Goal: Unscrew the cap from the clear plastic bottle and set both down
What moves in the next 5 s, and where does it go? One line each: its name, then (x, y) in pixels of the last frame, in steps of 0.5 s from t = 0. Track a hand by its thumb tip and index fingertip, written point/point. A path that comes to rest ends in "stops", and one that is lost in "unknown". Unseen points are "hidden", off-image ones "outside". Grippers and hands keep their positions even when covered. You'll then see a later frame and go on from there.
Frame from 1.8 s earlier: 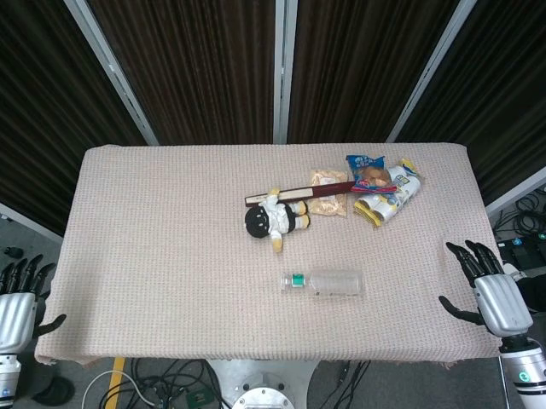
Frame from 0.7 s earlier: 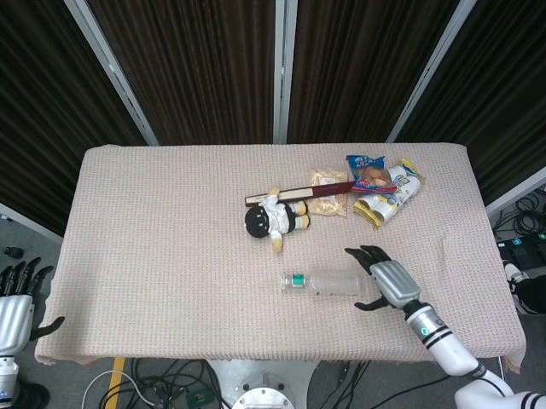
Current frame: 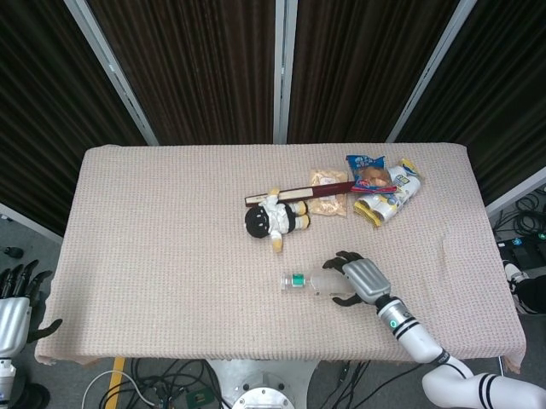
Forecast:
clear plastic bottle: (324, 282) (313, 275) (292, 272) (274, 272) (267, 274) (265, 277) (264, 278) (266, 278) (264, 279) stops
white bottle cap: (285, 281) (272, 272) (250, 271) (231, 272) (224, 274) (222, 277) (221, 276) (223, 277) (222, 277) stops
left robot hand: (62, 320)/(52, 272) (100, 303)/(98, 254) (156, 292)/(163, 241) (201, 288)/(213, 236) (217, 288)/(230, 235) (224, 288)/(235, 237) stops
right robot hand: (333, 298)/(322, 267) (320, 290)/(313, 260) (300, 287)/(292, 257) (283, 287)/(274, 257) (277, 288)/(268, 258) (275, 291)/(266, 261) (273, 292)/(265, 261) (275, 293)/(267, 261) (274, 294)/(266, 262) stops

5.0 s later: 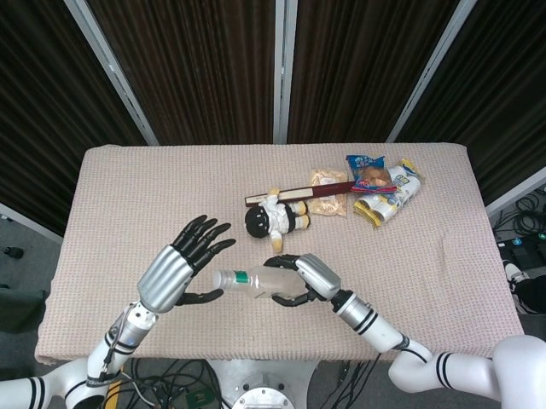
clear plastic bottle: (263, 282) (264, 279) (265, 279) (266, 280) (267, 284) (266, 281) (267, 281) (267, 281) (280, 276) (297, 273) (307, 273)
white bottle cap: (219, 279) (220, 278) (221, 278) (222, 279) (222, 282) (222, 280) (222, 280) (221, 279) (202, 268) (190, 267) (185, 269)
left robot hand: (223, 291)/(235, 241) (218, 291)/(232, 242) (216, 293)/(230, 247) (215, 294)/(228, 254) (216, 293)/(226, 266) (218, 291)/(227, 270) (219, 291)/(229, 272) (219, 290)/(229, 270) (199, 279)/(207, 259) (186, 278)/(194, 256) (173, 277)/(181, 249)
right robot hand: (271, 297)/(264, 265) (273, 295)/(264, 262) (274, 295)/(265, 263) (275, 296)/(266, 264) (275, 299)/(266, 267) (275, 297)/(265, 264) (275, 297)/(266, 264) (275, 295)/(266, 263) (288, 291)/(279, 260) (306, 287)/(298, 257) (317, 286)/(307, 256)

